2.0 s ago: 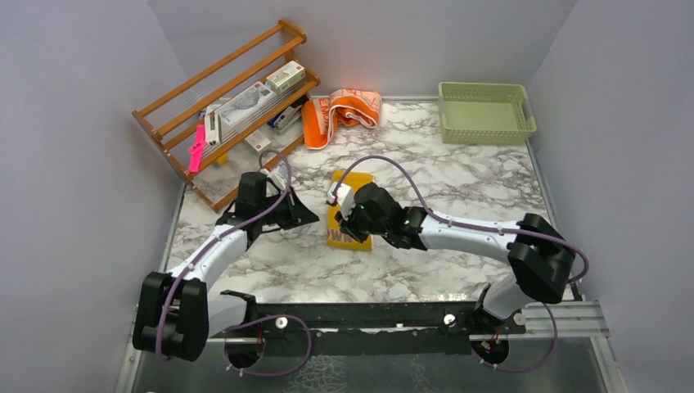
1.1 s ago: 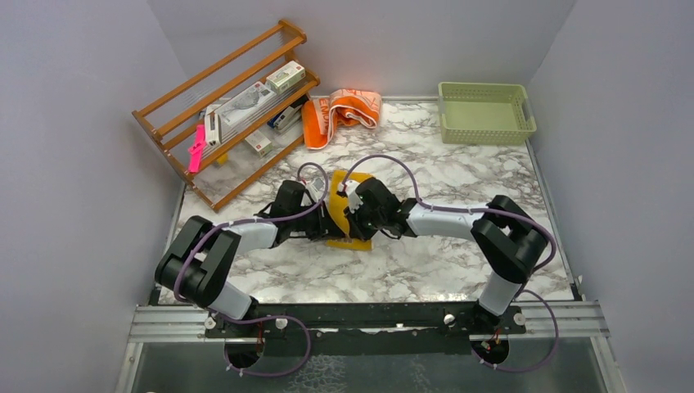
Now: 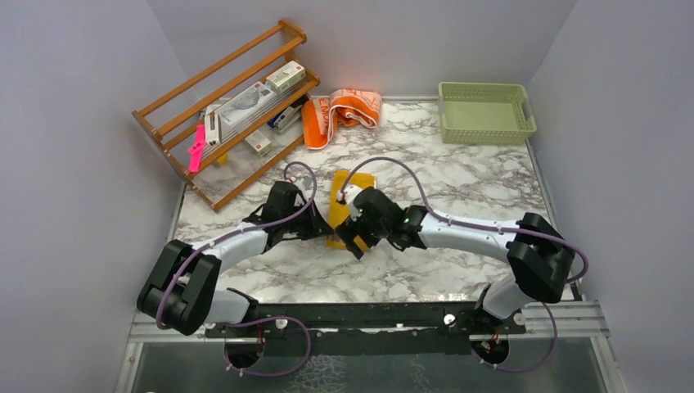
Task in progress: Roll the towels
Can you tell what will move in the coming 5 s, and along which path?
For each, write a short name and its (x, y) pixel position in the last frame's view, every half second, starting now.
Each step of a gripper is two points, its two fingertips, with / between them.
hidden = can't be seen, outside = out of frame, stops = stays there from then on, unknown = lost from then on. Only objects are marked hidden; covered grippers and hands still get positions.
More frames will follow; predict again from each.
yellow towel: (351, 210) (351, 210) (351, 210) (351, 210) (351, 212) (346, 225) (347, 221) stops
robot's left gripper: (333, 231)/(333, 231) (304, 214)/(304, 214) (300, 218)/(300, 218) (299, 218)/(299, 218) (300, 219)/(300, 219) (303, 223)/(303, 223) (320, 236)/(320, 236) (336, 240)/(336, 240) (335, 248)/(335, 248) (330, 244)/(330, 244) (332, 242)/(332, 242)
robot's right gripper: (348, 246)/(369, 223) (346, 251)/(361, 227) (345, 256)/(351, 241) (342, 249)/(346, 236) (338, 242)/(339, 241) (334, 256)/(334, 255) (337, 251)/(337, 250) (337, 250)/(338, 250) (338, 249)/(338, 249) (336, 249)/(339, 249) (345, 230)/(349, 223)

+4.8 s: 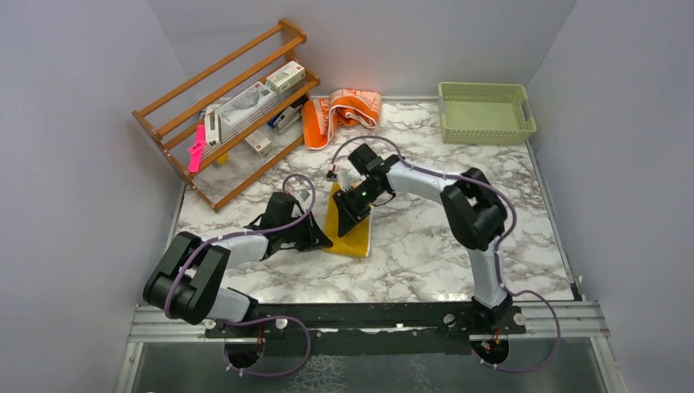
robot's left gripper: (331, 243)/(331, 243) (332, 242)/(332, 242) (331, 242)/(331, 242) (328, 241)/(328, 241) (328, 241)/(328, 241) (328, 240)/(328, 240) (324, 235)/(324, 235) (316, 211)/(316, 211) (319, 224)/(319, 224) (332, 236)/(332, 236) (331, 239)/(331, 239)
robot's right gripper: (339, 235)/(343, 232) (346, 267)/(347, 259) (341, 256)/(342, 254) (355, 244)/(356, 242) (341, 259)/(344, 249) (344, 254)/(347, 241) (344, 245)/(345, 242) (340, 258)/(341, 257) (339, 247)/(340, 247) (343, 247)/(344, 247) (342, 241)/(346, 243)

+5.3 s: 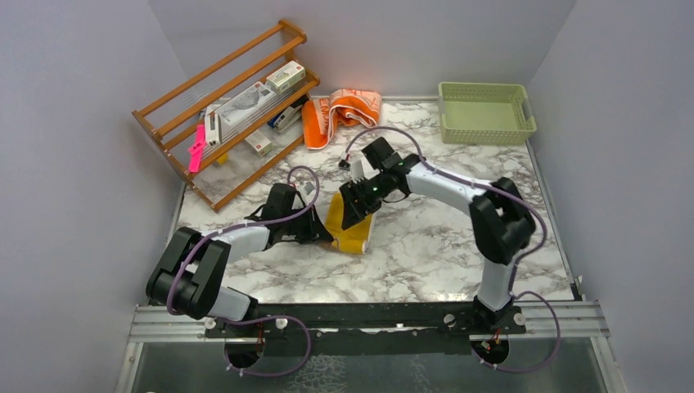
yellow towel: (349, 223) (349, 223) (349, 223) (348, 223) (342, 228) (337, 235) (336, 236) (336, 236) (335, 236) (333, 250) (332, 255)
robot's left gripper: (332, 238)/(332, 238) (332, 236)/(332, 236) (333, 236)/(333, 236) (333, 235)/(333, 235) (315, 218)/(315, 218) (305, 211)/(305, 211) (315, 233)/(315, 233) (325, 242)/(325, 241) (326, 234)/(326, 234) stops
robot's right gripper: (342, 229)/(353, 221) (343, 258)/(350, 239) (338, 252)/(342, 238) (341, 250)/(344, 239) (341, 246)/(342, 243) (333, 260)/(334, 258) (331, 251)/(332, 251) (333, 252)/(334, 252) (335, 248)/(344, 226) (329, 270)/(333, 250) (322, 282)/(325, 261)

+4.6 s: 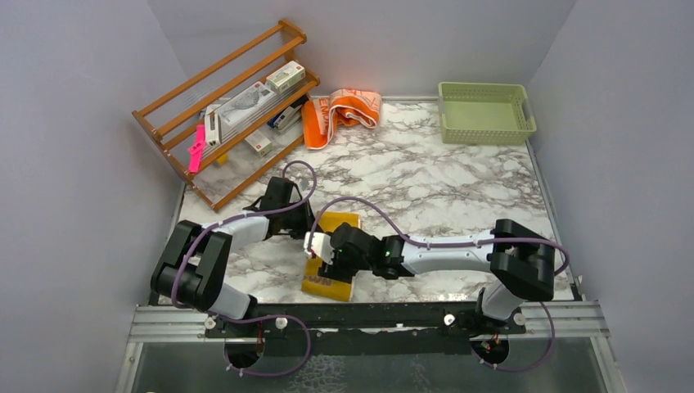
robot's left gripper: (324, 234)/(324, 234) (324, 227)/(324, 227) (304, 208)/(305, 208) (302, 227)/(303, 227) (304, 230)/(305, 230) (307, 235)/(308, 235) (318, 253)/(318, 253) (325, 265)/(325, 265) stops
robot's right gripper: (331, 271)/(334, 250) (321, 288)/(323, 269) (326, 300)/(328, 284) (327, 295)/(327, 293) (333, 271)/(334, 270) (334, 271)/(334, 271) (335, 278)/(336, 278) (336, 277)/(336, 277) (336, 264)/(340, 254) (331, 296)/(334, 274) (330, 290)/(333, 275)

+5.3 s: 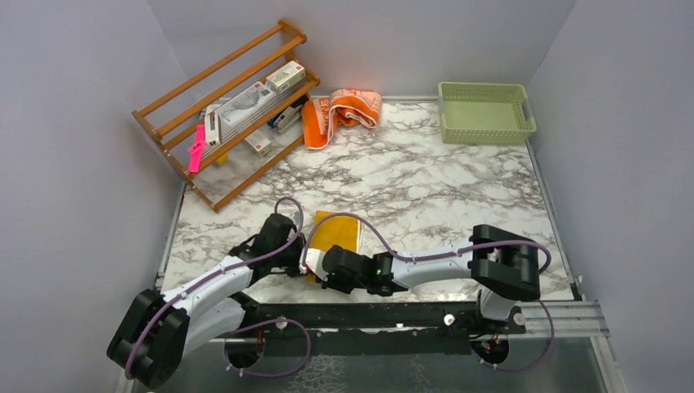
robot's left gripper: (322, 269)/(322, 269) (317, 238)/(318, 238) (321, 254)/(321, 254) (323, 261)/(323, 261) (322, 264)/(322, 264) (325, 262)/(325, 262) (324, 263)/(324, 263) (316, 244)/(316, 244) (308, 236)/(308, 236) (314, 249)/(314, 249) (309, 228)/(315, 227)
robot's right gripper: (329, 282)/(330, 278) (331, 268)/(332, 266) (337, 270)/(337, 270) (335, 268)/(336, 268) (335, 248)/(340, 240) (329, 290)/(330, 275) (333, 280)/(334, 273) (330, 270)/(330, 269) (329, 259)/(330, 258) (329, 253)/(329, 252) (340, 248)/(348, 225)

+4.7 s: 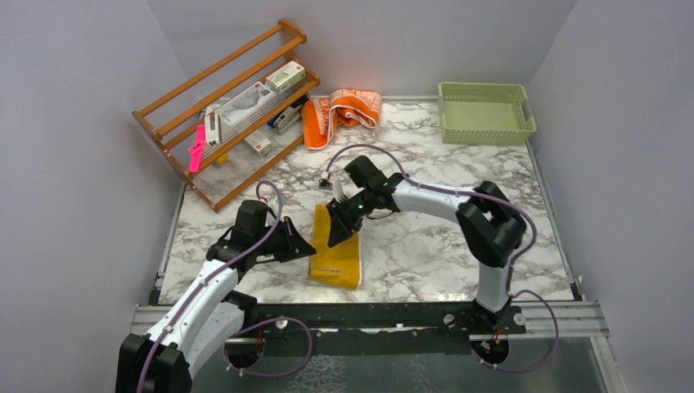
yellow towel: (335, 246) (334, 245) (334, 245) (338, 204) (339, 192) (332, 210) (330, 216) stops
robot's left gripper: (315, 251)/(316, 251) (299, 221)/(306, 218) (282, 216)/(290, 212) (286, 217)/(293, 213) (290, 205)/(296, 202) (295, 224)/(300, 220) (314, 236)/(316, 236) stops
robot's right gripper: (329, 245)/(332, 241) (336, 287)/(342, 260) (336, 281)/(339, 267) (335, 244)/(336, 243) (340, 203)/(340, 202) (328, 244)/(328, 243) (328, 251)/(328, 250) (328, 253)/(330, 249) (332, 258)/(337, 236) (328, 259)/(331, 245) (328, 241)/(329, 240)

